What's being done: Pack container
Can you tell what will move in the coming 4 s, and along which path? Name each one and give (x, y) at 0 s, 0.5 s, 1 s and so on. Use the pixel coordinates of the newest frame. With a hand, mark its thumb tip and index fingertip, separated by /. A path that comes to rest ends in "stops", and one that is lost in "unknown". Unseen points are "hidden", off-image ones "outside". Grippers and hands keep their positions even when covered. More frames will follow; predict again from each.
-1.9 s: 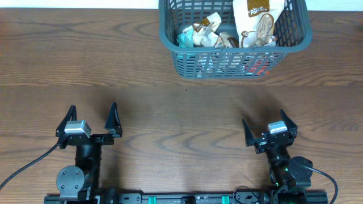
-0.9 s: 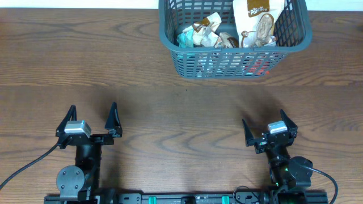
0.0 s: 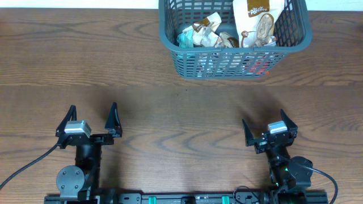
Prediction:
human hand: outside outside outside outside (138, 173)/(125, 169) (112, 153)/(104, 158) outside outside outside

